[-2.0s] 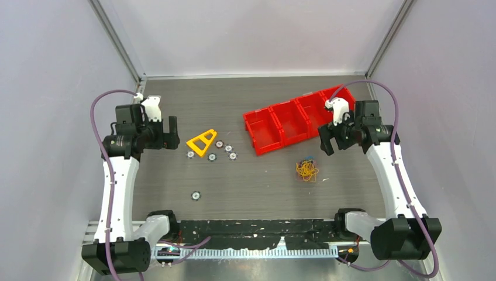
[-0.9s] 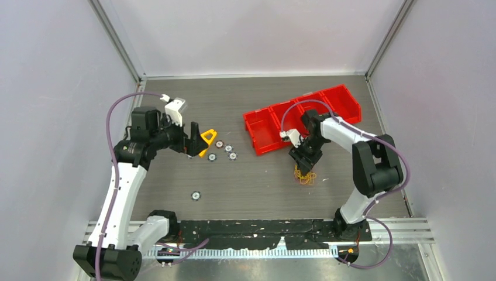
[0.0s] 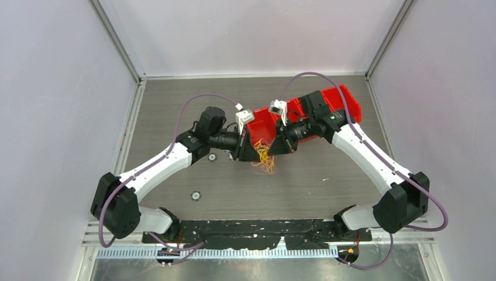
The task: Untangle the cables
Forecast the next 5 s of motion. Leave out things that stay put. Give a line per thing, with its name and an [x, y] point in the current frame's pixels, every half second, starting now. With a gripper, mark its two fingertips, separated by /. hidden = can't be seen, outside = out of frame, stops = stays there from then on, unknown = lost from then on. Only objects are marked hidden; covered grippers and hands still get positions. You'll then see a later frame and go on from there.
yellow cable: [264, 157] [262, 151] [236, 183] [236, 192] [237, 193] [245, 184] [258, 180] [254, 178] [273, 185] [259, 191] [258, 188]
blue cable: [263, 152] [253, 143] [224, 184] [223, 189] [225, 190] [233, 183] [245, 178] [244, 173] [260, 170] [251, 173] [251, 170]
thin black cable: [263, 153] [250, 144] [225, 185] [223, 189] [225, 190] [233, 183] [245, 178] [244, 174] [261, 171] [252, 174] [251, 170]
thin red cable: [264, 156] [270, 150] [234, 188] [232, 201] [233, 196] [243, 184] [254, 178] [252, 175] [270, 176] [258, 180] [257, 177]
robot's left gripper: [260, 158]/[261, 158] [230, 155]/[230, 156] [239, 170]/[239, 170] [223, 176]/[225, 190] [209, 177]/[210, 195] [225, 179]/[225, 180] [240, 178]/[240, 178] [240, 173]/[240, 173] [223, 168]/[228, 175] [246, 170]/[248, 173] [225, 159]/[233, 166]
robot's right gripper: [269, 153]/[269, 153] [306, 141]/[306, 140] [286, 168]/[294, 153] [262, 174]/[270, 160] [240, 178]/[247, 164] [256, 164]/[264, 153] [254, 177]/[259, 161] [247, 171]/[248, 170] [266, 171]/[266, 171] [256, 174]/[256, 173] [258, 171]/[258, 171]

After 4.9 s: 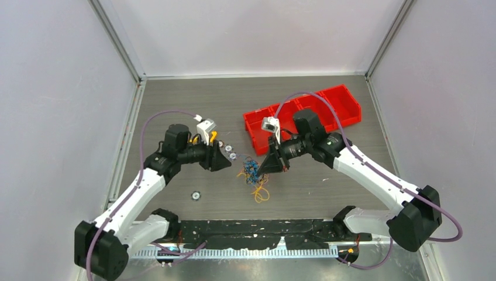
yellow cable: [259, 189] [253, 184] [237, 185] [252, 191] [256, 195] [246, 169] [258, 177] [262, 174] [271, 175] [273, 172] [274, 172]
blue cable: [252, 172] [246, 158] [243, 160] [254, 162] [254, 167] [241, 163] [244, 161] [244, 156] [262, 155] [278, 159] [269, 158]
thin black cable: [252, 172] [247, 160] [244, 161] [255, 164] [256, 171] [239, 166] [243, 163] [245, 157] [258, 158] [280, 158] [272, 158]
thin red cable: [257, 178] [252, 170] [247, 172] [258, 175] [259, 182] [245, 165] [256, 168] [260, 163] [270, 156] [282, 160] [278, 160]
robot's left gripper: [225, 159]/[231, 163] [242, 158]/[250, 168] [241, 156]/[242, 156] [218, 160]/[218, 160] [249, 155]/[252, 175] [235, 166]/[235, 166] [234, 165]/[234, 166] [238, 160]/[238, 161] [214, 166]/[215, 167] [203, 170]/[203, 171] [232, 147]/[237, 173]
robot's right gripper: [258, 172]/[258, 172] [250, 167]/[250, 166] [246, 164]/[246, 163] [260, 164]/[259, 164] [255, 174]/[254, 174] [268, 162]/[268, 161] [271, 169]/[275, 154] [250, 156]/[251, 156] [284, 149]/[284, 148] [303, 158]/[304, 157] [284, 145]/[284, 144]

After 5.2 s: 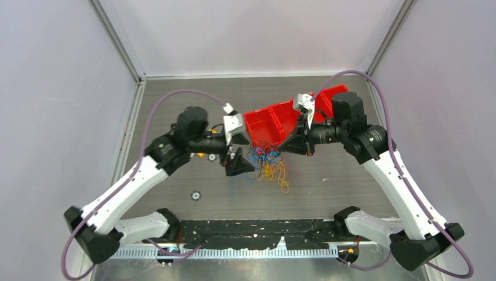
blue cable: [263, 158] [247, 160] [227, 162] [208, 165] [204, 171] [223, 180] [228, 184] [227, 183] [228, 183] [230, 181] [235, 181]
thin black cable: [265, 158] [270, 154] [279, 146] [289, 140] [301, 144] [293, 172] [278, 167] [271, 164] [271, 160] [257, 159] [247, 159]
thin red cable: [274, 159] [278, 164] [281, 169] [283, 173] stops
robot's left gripper: [250, 144]/[255, 167] [223, 155]/[224, 155] [198, 170]/[198, 170] [188, 177]/[188, 178] [181, 176]/[181, 176] [207, 171]/[208, 174] [232, 145]/[236, 169] [264, 150]/[265, 166] [252, 155]/[251, 173] [253, 164]/[253, 165] [249, 147]/[249, 148]
robot's right gripper: [279, 148]/[279, 147] [294, 140]/[295, 139] [323, 135]/[324, 135] [351, 117]/[352, 117] [359, 126]/[360, 126] [330, 162]/[330, 161] [310, 149]/[310, 149] [300, 148]/[300, 147] [300, 141]/[300, 140] [302, 145]/[303, 140] [292, 143]/[300, 122]

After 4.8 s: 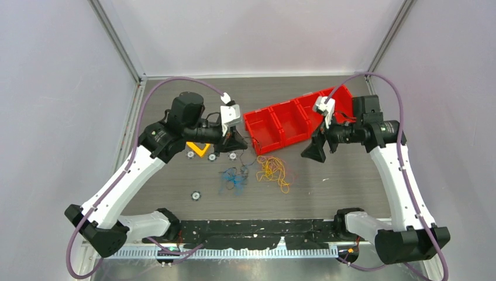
blue cable: [233, 179] [241, 185] [257, 179] [255, 176] [248, 167] [238, 152] [226, 165] [233, 154] [240, 145] [262, 150] [264, 160]
thin black cable: [245, 158] [250, 160] [257, 158] [255, 146] [251, 131] [256, 108] [267, 98] [283, 95] [311, 83] [293, 117] [293, 116]
robot's left gripper: [248, 146]/[248, 146] [252, 144]/[253, 145] [254, 127]/[254, 127] [217, 128]/[228, 146] [249, 122]/[261, 140] [246, 148]/[249, 152] [224, 166]/[225, 167] [209, 174]/[209, 175] [194, 177]/[194, 178] [196, 153]/[204, 174] [249, 126]/[258, 152]
robot's right gripper: [301, 153]/[310, 135] [263, 147]/[268, 125] [242, 145]/[243, 142] [245, 136]/[245, 136] [238, 120]/[238, 120] [243, 91]/[243, 90] [281, 46]/[281, 46] [317, 20]/[317, 19] [360, 2]/[360, 2] [314, 48]/[314, 48] [284, 71]/[284, 70]

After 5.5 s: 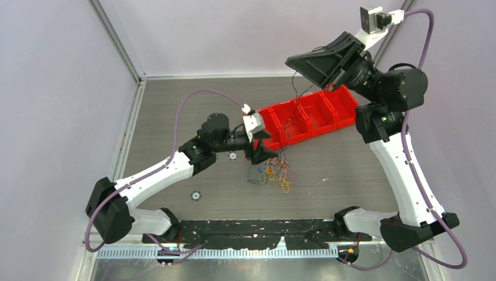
blue cable: [266, 169] [267, 169] [264, 171] [252, 177] [239, 181] [226, 184] stops
thin black cable: [294, 114] [293, 113] [292, 111] [325, 58] [336, 56] [344, 59] [350, 65] [360, 61] [368, 57] [373, 64] [359, 66]
robot's left gripper: [273, 138]/[278, 154] [261, 144]/[266, 167] [283, 137]/[288, 149] [251, 172]/[251, 174] [220, 176]/[221, 179] [213, 158]/[220, 176] [210, 146]/[223, 166] [209, 144]/[223, 162] stops
robot's right gripper: [287, 60]/[287, 59] [288, 54]/[288, 54] [282, 60]/[282, 60] [328, 9]/[328, 9] outside [339, 26]/[339, 25] [345, 24]/[345, 24] [361, 19]/[361, 19] outside [375, 9]/[375, 9] [345, 29]/[345, 29]

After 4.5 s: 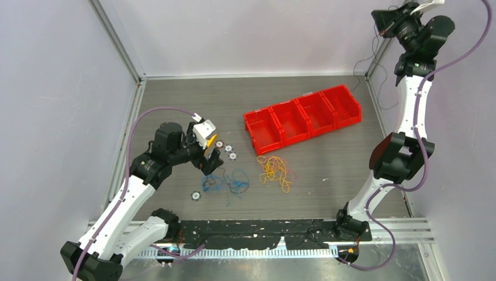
thin black cable: [374, 65] [358, 66] [342, 66] [335, 70] [342, 78] [335, 75] [337, 85] [341, 99] [343, 104] stops
robot's right gripper: [372, 12]/[373, 12] [344, 30]/[344, 30] [336, 36]/[337, 36] [341, 25]/[341, 25] [352, 37]/[353, 37] [336, 38]/[336, 38] [349, 50]/[349, 50] [341, 81]/[342, 81] [336, 92]/[338, 91] [333, 83]/[348, 74] [337, 87]/[351, 79]

